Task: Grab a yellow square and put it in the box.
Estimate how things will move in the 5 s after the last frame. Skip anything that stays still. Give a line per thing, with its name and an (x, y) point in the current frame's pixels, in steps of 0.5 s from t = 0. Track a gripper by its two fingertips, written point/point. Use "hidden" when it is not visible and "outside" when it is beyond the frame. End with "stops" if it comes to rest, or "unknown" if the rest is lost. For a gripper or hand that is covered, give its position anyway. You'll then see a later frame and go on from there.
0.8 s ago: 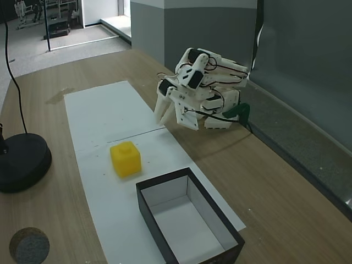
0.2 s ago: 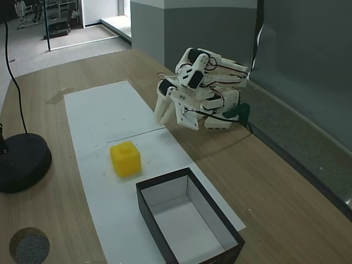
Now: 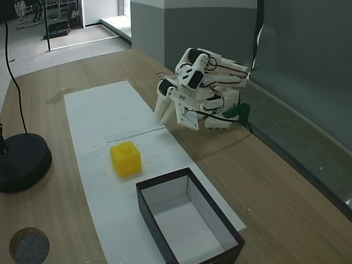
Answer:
yellow toy block: (125, 159) (125, 159) (125, 159) (125, 159) (125, 159) (125, 159) (127, 155) (159, 152) (189, 154) (186, 176) (183, 199)
gripper: (158, 126)/(158, 126) (146, 94)/(139, 83) (153, 108)/(130, 107) (141, 142)/(117, 155) (136, 148)/(113, 161) (137, 153)/(114, 166) (137, 154)/(127, 160) (135, 97)/(125, 94) (191, 168)/(189, 174) (187, 173)/(182, 185) (161, 116)/(159, 116)

